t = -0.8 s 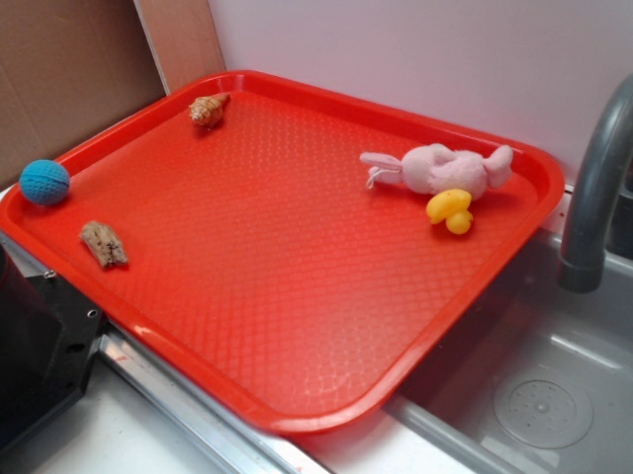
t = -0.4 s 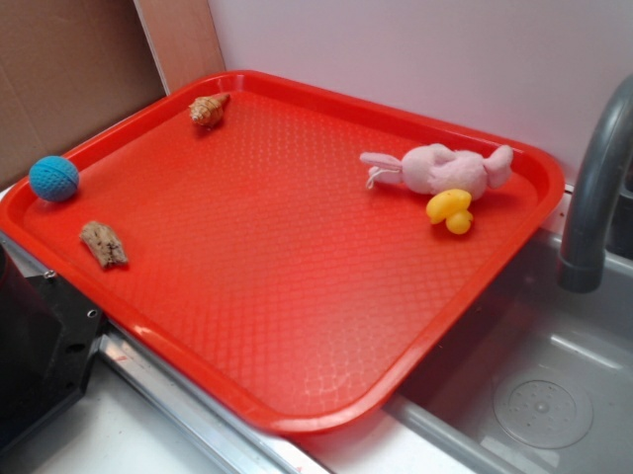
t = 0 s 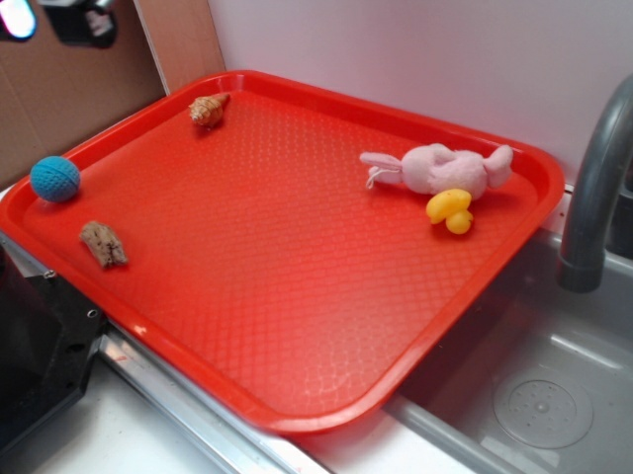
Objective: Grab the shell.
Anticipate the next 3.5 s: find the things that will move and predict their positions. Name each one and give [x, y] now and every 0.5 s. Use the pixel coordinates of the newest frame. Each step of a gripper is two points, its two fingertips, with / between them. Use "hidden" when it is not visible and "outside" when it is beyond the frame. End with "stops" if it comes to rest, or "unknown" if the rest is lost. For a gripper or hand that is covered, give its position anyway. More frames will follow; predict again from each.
brown spiral seashell: [208, 110] [208, 110] [208, 110] [208, 110] [208, 108] [193, 83] [168, 45] hidden
robot's right gripper: [38, 42]/[102, 48] [80, 56]/[146, 59] [104, 76]/[168, 81] [171, 113]/[229, 120] [183, 116]/[233, 121] [183, 119]/[226, 123] [150, 52]/[191, 64] outside

